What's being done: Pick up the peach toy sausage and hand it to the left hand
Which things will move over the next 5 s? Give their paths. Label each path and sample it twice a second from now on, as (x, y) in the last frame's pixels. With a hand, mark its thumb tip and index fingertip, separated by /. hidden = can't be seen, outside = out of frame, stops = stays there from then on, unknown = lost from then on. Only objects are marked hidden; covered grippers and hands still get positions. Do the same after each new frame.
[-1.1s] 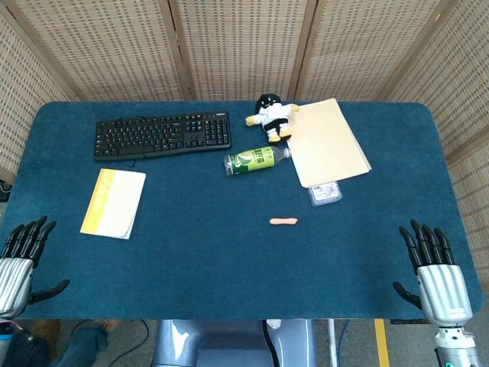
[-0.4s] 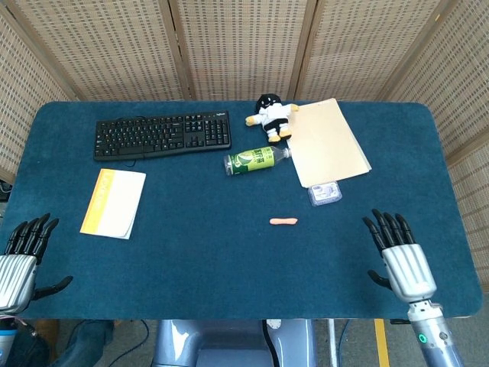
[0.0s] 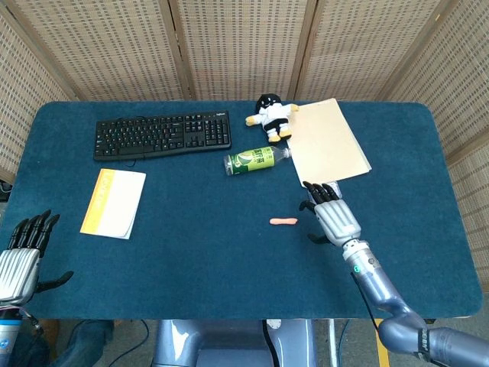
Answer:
peach toy sausage: (283, 221) (283, 221) (283, 221) (283, 221) (282, 223) (273, 221) (249, 214) (227, 211) (224, 214) (226, 214) (229, 214)
left robot hand: (73, 273)/(59, 216) (74, 271)/(61, 214) (75, 270)/(63, 213) (75, 270)/(63, 213) (77, 271)/(65, 214) (82, 264)/(74, 208) (99, 240)/(101, 185) (157, 225)/(171, 190) (200, 225)/(213, 200) (215, 224)/(225, 206) (221, 222)/(229, 209)
right robot hand: (309, 236)/(300, 209) (298, 229)/(293, 212) (294, 228)/(290, 214) (292, 226)/(289, 217) (290, 224)/(289, 218) (282, 222)/(280, 216) (257, 216)/(255, 210) (235, 212)/(233, 206) (231, 213)/(228, 208) (234, 212)/(231, 207) (237, 211)/(234, 206)

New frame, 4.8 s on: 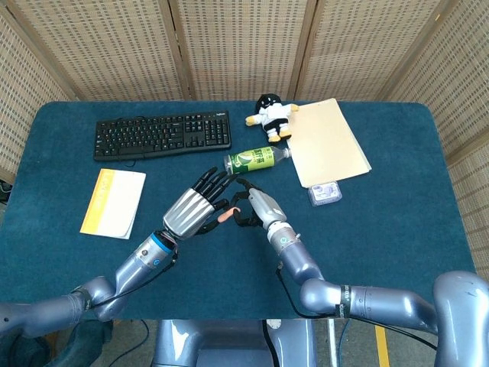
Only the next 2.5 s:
peach toy sausage: (228, 215) (231, 214) (235, 213) (234, 208) (209, 196) (171, 183)
left robot hand: (219, 222)/(228, 207) (224, 222)/(231, 211) (228, 220)/(233, 212) (216, 212)/(220, 205) (189, 199)/(192, 192) (158, 187)/(160, 179)
right robot hand: (235, 212)/(232, 206) (238, 210)/(236, 205) (242, 209)/(240, 204) (255, 209)/(252, 203) (275, 210)/(272, 205) (293, 212)/(290, 209)

